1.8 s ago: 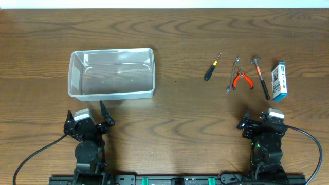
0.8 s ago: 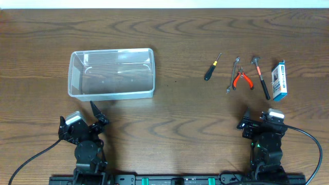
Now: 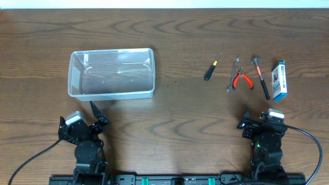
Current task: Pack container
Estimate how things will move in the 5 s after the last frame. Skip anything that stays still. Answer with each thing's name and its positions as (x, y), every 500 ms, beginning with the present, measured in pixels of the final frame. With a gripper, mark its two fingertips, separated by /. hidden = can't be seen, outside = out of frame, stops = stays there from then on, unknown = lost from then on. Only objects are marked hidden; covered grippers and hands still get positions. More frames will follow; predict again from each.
robot's left gripper: (66, 116)/(91, 103) (66, 116)/(91, 103) (66, 116)/(91, 103) (84, 108)/(109, 102) (89, 107)/(114, 102) (74, 76)/(104, 70) (84, 49)/(114, 43) (87, 52)/(102, 50) (51, 59)/(57, 56) (67, 72)/(72, 69) (86, 83)/(92, 77)

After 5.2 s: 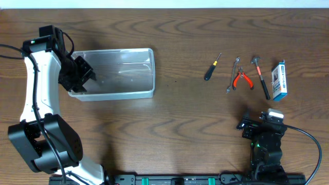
robot's left gripper: (88, 88)/(95, 80) (88, 93)/(94, 84) (91, 100)/(99, 88) (93, 98)/(98, 89) (100, 95)/(102, 91) (112, 94)/(115, 90) (108, 101)/(121, 83) (88, 87)/(98, 65) (36, 85)/(52, 70) (43, 80)/(65, 71) (16, 88)/(39, 71)

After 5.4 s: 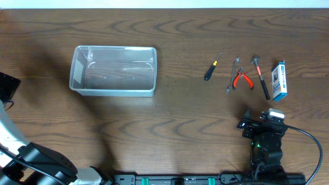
robot's left gripper: outside/(11, 85) (10, 101)/(22, 78) (26, 90)/(41, 70) (35, 92)/(51, 74) (35, 94)/(52, 75) (35, 94)/(52, 75) (37, 96)/(53, 77) stops
robot's right gripper: (248, 107)/(275, 114) (243, 94)/(271, 97) (224, 31)/(254, 29) (178, 28)/(202, 17) (158, 40)/(180, 26) (155, 45)/(176, 38) (144, 61)/(167, 53) (147, 57)/(169, 56) (150, 61)/(167, 61) (155, 68)/(163, 68) (157, 69)/(158, 69)

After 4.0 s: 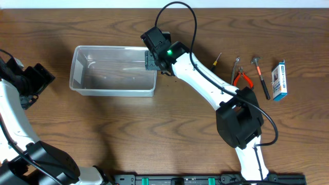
clear plastic container: (114, 71) (115, 72) (117, 73) (120, 70) (128, 66) (142, 62) (151, 62) stops
robot's right gripper: (150, 61)/(167, 61) (155, 68)/(163, 68) (157, 69)/(158, 69) (159, 64)/(161, 64) (170, 56)/(170, 56) (187, 56)/(187, 56) (191, 57)/(193, 57) (186, 58)/(203, 57) (188, 42)/(210, 40) (220, 44)/(248, 39) (248, 42)/(277, 39)

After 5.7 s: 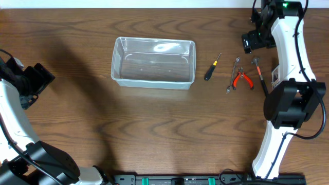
robot's right gripper: (248, 50)/(274, 44) (249, 50)/(271, 46) (245, 61)/(266, 58) (245, 66)/(266, 63) (245, 64)/(267, 61) (253, 42)/(275, 39) (247, 52)/(267, 50) (245, 59)/(262, 58) (245, 62)/(260, 61) (247, 62)/(258, 61) (252, 63)/(257, 62)

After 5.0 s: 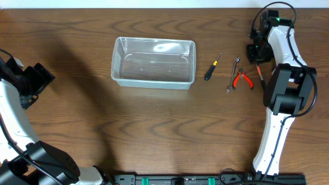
small hammer with orange and black handle: (261, 77) (261, 74) (257, 67) (240, 42) (206, 35) (179, 45) (169, 62) (168, 70) stops
robot's right gripper: (252, 63)/(257, 62) (253, 62)/(256, 62) (255, 47)/(258, 47) (236, 21)/(238, 20) (186, 13)/(188, 11) (156, 27)/(158, 25) (149, 53)/(150, 51) (150, 65)/(154, 60) (146, 68)/(156, 56) (178, 41)/(198, 28) (260, 42)/(286, 39)

